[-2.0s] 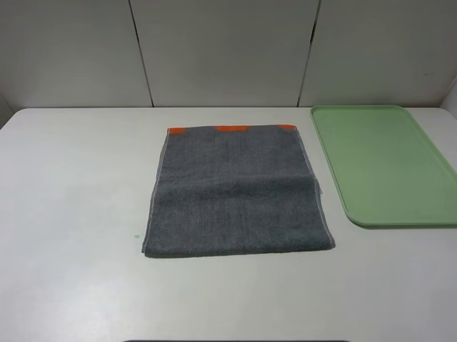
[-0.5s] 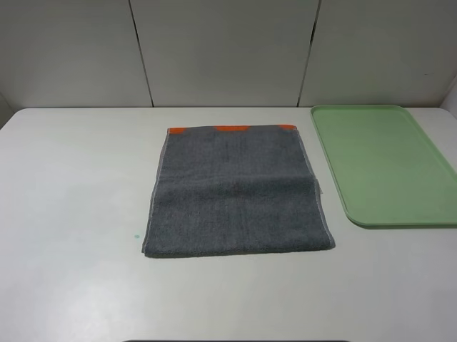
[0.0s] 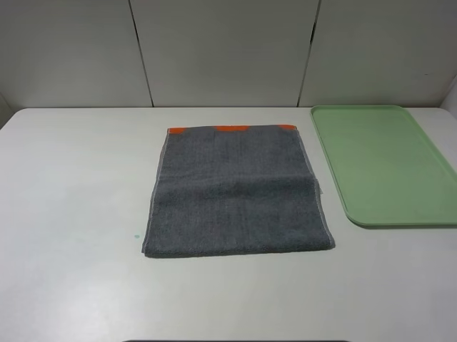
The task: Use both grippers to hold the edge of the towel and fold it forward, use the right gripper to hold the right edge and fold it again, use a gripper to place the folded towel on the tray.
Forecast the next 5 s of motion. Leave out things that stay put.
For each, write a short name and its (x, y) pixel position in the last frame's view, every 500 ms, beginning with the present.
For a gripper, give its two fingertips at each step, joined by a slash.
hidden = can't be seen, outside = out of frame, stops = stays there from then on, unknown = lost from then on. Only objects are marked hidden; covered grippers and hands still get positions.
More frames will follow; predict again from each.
left gripper: outside outside outside (46, 250)/(33, 228) (85, 259)/(84, 215) (110, 265)/(116, 212) (121, 264)/(128, 212) (126, 261)/(134, 210) (134, 260)/(142, 210) (144, 264)/(153, 215) (155, 273)/(165, 224)
right gripper: outside outside (418, 166)/(421, 148) (336, 193)/(355, 173) (305, 219)/(319, 189) (302, 238)/(308, 197) (302, 249)/(303, 204) (304, 255)/(300, 209) (309, 263)/(301, 217) stops

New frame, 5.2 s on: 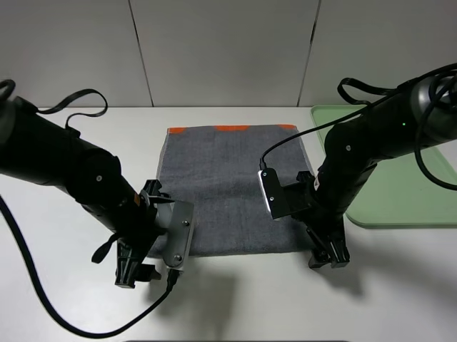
gray towel with orange pattern: (236, 191) (236, 191) (236, 191) (237, 192) (237, 193) (237, 194) (238, 195) (237, 198) (236, 202) (234, 209) (232, 215)
left gripper: (160, 276)/(170, 227) (170, 274)/(178, 227) (171, 274)/(179, 226) (175, 259)/(180, 233) (179, 244)/(180, 239) (178, 244)/(180, 239) (178, 243)/(179, 238) (165, 246)/(166, 240) (141, 247)/(143, 241) (124, 247)/(125, 241) (115, 242)/(117, 237)
right gripper: (311, 266)/(302, 219) (308, 266)/(300, 219) (305, 266)/(298, 219) (300, 254)/(296, 228) (296, 243)/(294, 237) (294, 241)/(293, 235) (293, 239)/(292, 233) (295, 240)/(295, 235) (301, 244)/(301, 238) (306, 249)/(306, 243) (307, 249)/(308, 242)

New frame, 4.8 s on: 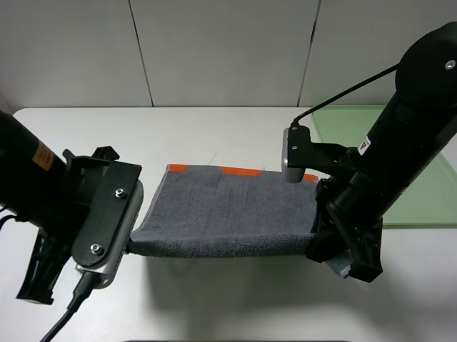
gray towel with orange pattern: (233, 215) (231, 214) (233, 215) (234, 215) (235, 212) (234, 207) stops
left gripper: (116, 247)/(117, 241) (115, 233)/(116, 227) (135, 211)/(136, 205) (156, 189)/(156, 184) (167, 175)/(168, 170) (167, 165)/(168, 160) (170, 163)/(170, 158) (174, 166)/(174, 157) (178, 174)/(177, 144) (180, 176)/(179, 140) (170, 169)/(165, 133)
right gripper: (308, 254)/(309, 247) (303, 239)/(305, 233) (303, 224)/(304, 217) (302, 208)/(302, 202) (299, 197)/(300, 191) (295, 187)/(295, 182) (292, 185)/(293, 179) (290, 186)/(291, 178) (283, 189)/(288, 161) (280, 190)/(287, 155) (281, 188)/(292, 157)

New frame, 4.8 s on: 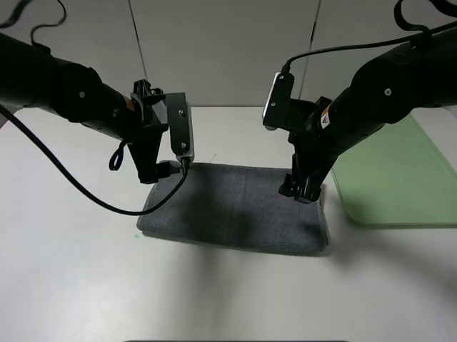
left gripper: (179, 170)/(176, 133) (150, 169)/(142, 131) (95, 172)/(74, 148) outside outside outside outside outside outside outside outside
right gripper: (280, 192)/(288, 157) (285, 181)/(299, 156) (280, 193)/(297, 171) (281, 200)/(299, 176) (281, 204)/(300, 180) (280, 204)/(299, 180) (277, 204)/(297, 180) (275, 205)/(296, 181) (274, 205)/(298, 183) (273, 205)/(300, 186) (274, 204)/(309, 192)

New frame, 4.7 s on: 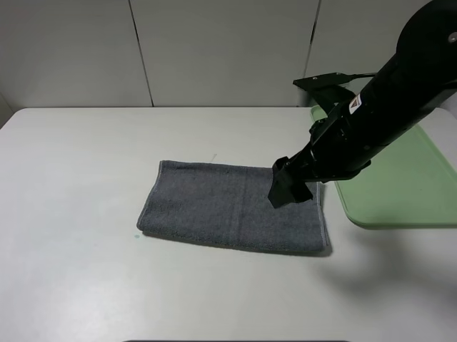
right gripper: (273, 205)/(301, 187) (274, 204)/(313, 195) (275, 202)/(326, 203) (277, 202)/(336, 210) (280, 206)/(336, 212) (283, 209)/(337, 214) (286, 211)/(339, 214) (285, 209)/(337, 212) (284, 209)/(335, 211) (282, 213)/(332, 214) (285, 215)/(326, 215)

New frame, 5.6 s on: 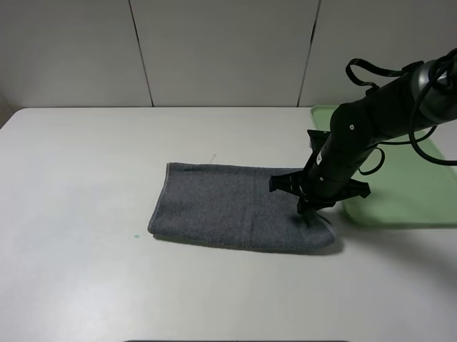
gray towel with orange pattern: (241, 207) (249, 201) (264, 189) (268, 186) (257, 192) (248, 194) (240, 195) (236, 195) (234, 194) stops
right gripper: (301, 212)/(308, 212) (305, 190)/(312, 190) (312, 160)/(319, 159) (306, 155)/(313, 154) (282, 165)/(289, 163) (260, 170)/(267, 168) (239, 170)/(246, 168) (227, 170)/(241, 168) (208, 171)/(244, 167) (203, 171)/(255, 164) (237, 171)/(285, 157)

